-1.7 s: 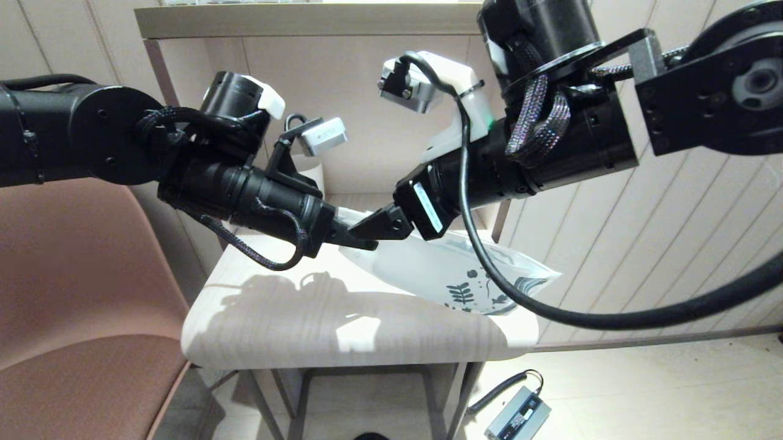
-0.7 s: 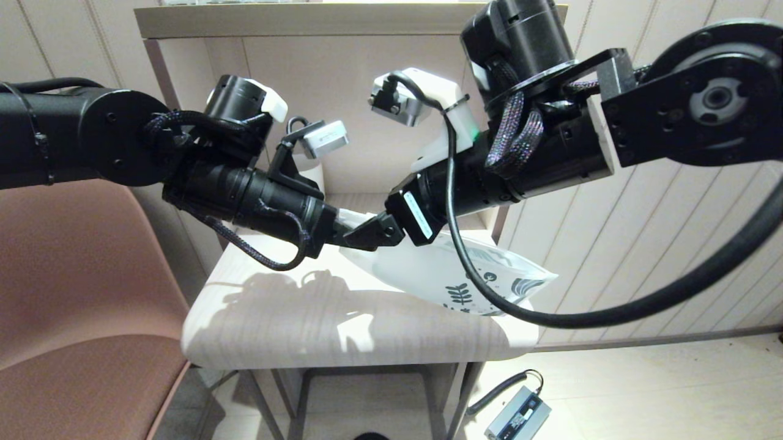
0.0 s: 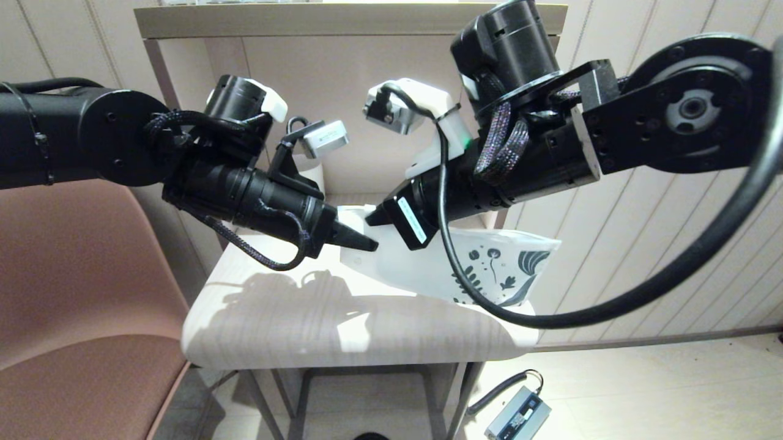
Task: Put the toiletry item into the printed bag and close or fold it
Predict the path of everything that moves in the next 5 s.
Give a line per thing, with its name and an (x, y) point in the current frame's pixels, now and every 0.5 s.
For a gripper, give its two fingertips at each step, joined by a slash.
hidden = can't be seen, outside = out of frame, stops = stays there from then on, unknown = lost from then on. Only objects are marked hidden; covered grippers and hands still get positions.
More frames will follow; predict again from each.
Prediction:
white zip bag with leaf print: (445, 259) (446, 262) (443, 266) (439, 271) (439, 274) (437, 274) (436, 275) (436, 275) (437, 273) (438, 272) (435, 280)
robot's right gripper: (365, 219)/(371, 213) (364, 219)/(367, 216) (365, 223)/(367, 221) (376, 232)/(378, 231) (377, 230)/(379, 228) (374, 231)/(376, 229) (359, 243)/(387, 213) (346, 237)/(387, 196) (358, 228)/(377, 209) (365, 220)/(368, 217) (381, 236)/(383, 233)

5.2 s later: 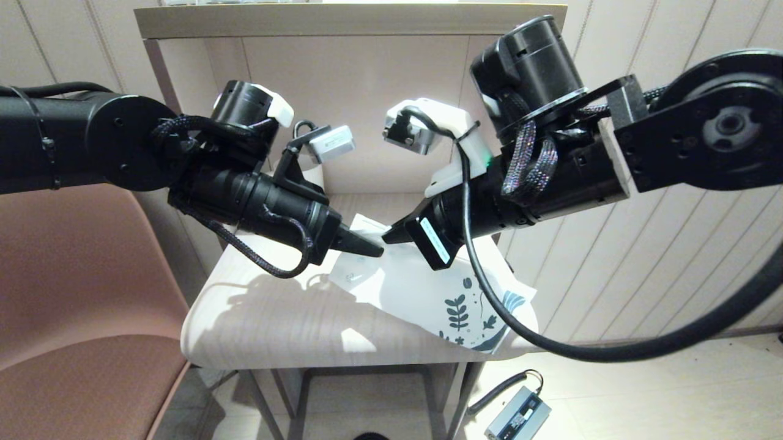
white zip bag with leaf print: (434, 284) (438, 281) (433, 265) (427, 257) (421, 249) (418, 248) (417, 247) (415, 245) (411, 237) (408, 224) (404, 210)
robot's left gripper: (375, 247)/(376, 248) (375, 246)/(375, 247) (366, 234)/(367, 234) (355, 220)/(356, 220) (351, 217)/(352, 217) (351, 216)/(352, 216) (352, 217)/(352, 217) (352, 218)/(353, 218) (352, 218)/(352, 219) (352, 218)/(353, 219) (353, 194)/(354, 194)
robot's right gripper: (390, 235)/(393, 232) (405, 235)/(408, 232) (418, 233)/(421, 230) (445, 233)/(448, 231) (478, 243)/(480, 240) (500, 249)/(502, 247) (508, 252)/(510, 249) (501, 246)/(503, 244) (499, 251)/(501, 247) (484, 254)/(507, 227) (496, 243)/(527, 206)

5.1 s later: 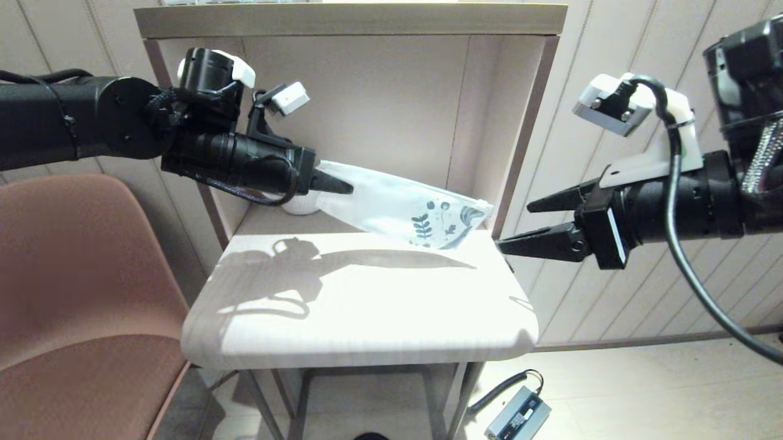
white zip bag with leaf print: (403, 207) (403, 212) (402, 217) (400, 226) (398, 235) stops
robot's left gripper: (352, 189)/(352, 189) (353, 197)/(354, 197) (354, 200)/(355, 200) (348, 204)/(358, 204) (333, 192)/(358, 191) (311, 164)/(337, 161) (292, 168)/(293, 168) (117, 256)/(118, 256) outside outside outside
robot's right gripper: (497, 245)/(530, 207) (501, 257)/(527, 224) (515, 244)/(517, 243) (520, 249)/(521, 247) (519, 253)/(520, 251) (520, 252)/(521, 251) (559, 242)/(560, 241) (715, 317)/(717, 316) outside outside outside

